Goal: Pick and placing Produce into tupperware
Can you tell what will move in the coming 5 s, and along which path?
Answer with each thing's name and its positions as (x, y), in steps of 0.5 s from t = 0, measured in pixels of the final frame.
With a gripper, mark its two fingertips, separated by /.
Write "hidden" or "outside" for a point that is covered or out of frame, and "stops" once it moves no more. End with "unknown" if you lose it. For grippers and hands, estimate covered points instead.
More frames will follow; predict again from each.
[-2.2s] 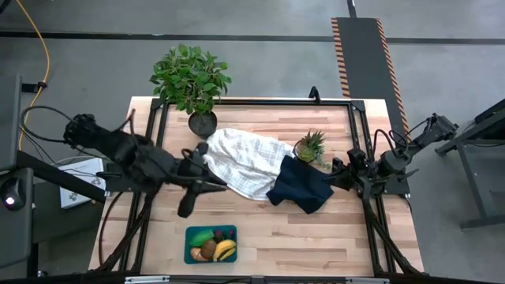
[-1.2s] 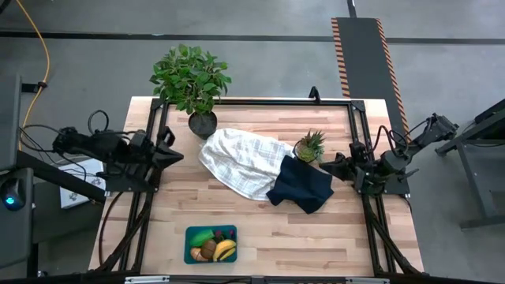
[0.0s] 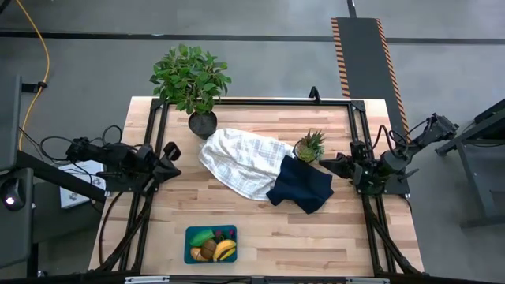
robot's left gripper: (181, 174)/(181, 174) (177, 180)/(177, 180) (185, 181)/(185, 181) (193, 185)/(193, 185) stops
robot's right gripper: (319, 162)/(319, 162) (319, 162)/(318, 161) (319, 162)/(318, 161) (318, 162)/(318, 162) (319, 162)/(319, 162) (337, 154)/(337, 154) (351, 142)/(351, 142) (355, 145)/(355, 145) (341, 160)/(341, 160) (335, 155)/(335, 155) (324, 158)/(324, 158)

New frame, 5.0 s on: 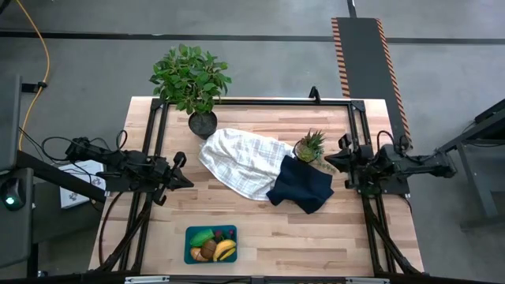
robot's left gripper: (193, 187)/(193, 187) (193, 187)/(193, 187) (193, 187)/(193, 187) (193, 187)/(193, 187) (193, 187)/(193, 187) (193, 187)/(193, 187) (195, 181)/(195, 181) (198, 169)/(198, 169) stops

